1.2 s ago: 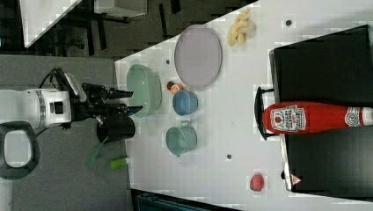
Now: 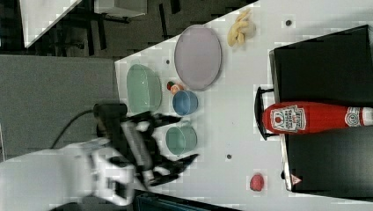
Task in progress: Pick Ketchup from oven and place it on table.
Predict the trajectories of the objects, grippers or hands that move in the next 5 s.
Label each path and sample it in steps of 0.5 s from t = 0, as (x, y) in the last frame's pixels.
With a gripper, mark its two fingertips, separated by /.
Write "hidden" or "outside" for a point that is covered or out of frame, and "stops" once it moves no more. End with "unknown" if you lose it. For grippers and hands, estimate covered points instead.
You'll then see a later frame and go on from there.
red ketchup bottle: (318, 117) (318, 117) (314, 117) (296, 114) (278, 111) (256, 109) (221, 111) (199, 112) (212, 112) (225, 111) (231, 111)
black robot gripper: (182, 119)/(199, 155) (234, 103)/(244, 144) (271, 92)/(277, 135) (262, 96)/(267, 133) (253, 101)/(257, 132) (239, 106)/(243, 131) (207, 109)/(211, 130) (187, 110)/(192, 130) (201, 108)/(206, 129) (215, 106)/(220, 128) (191, 103)/(195, 130)

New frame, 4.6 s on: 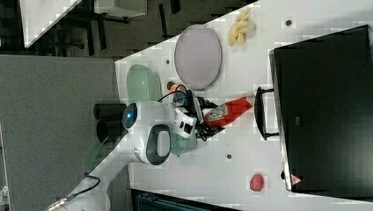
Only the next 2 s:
black robot gripper: (219, 105)/(224, 128) (180, 102)/(184, 131) (141, 98)/(143, 134) (120, 98)/(121, 136) (124, 101)/(122, 137)

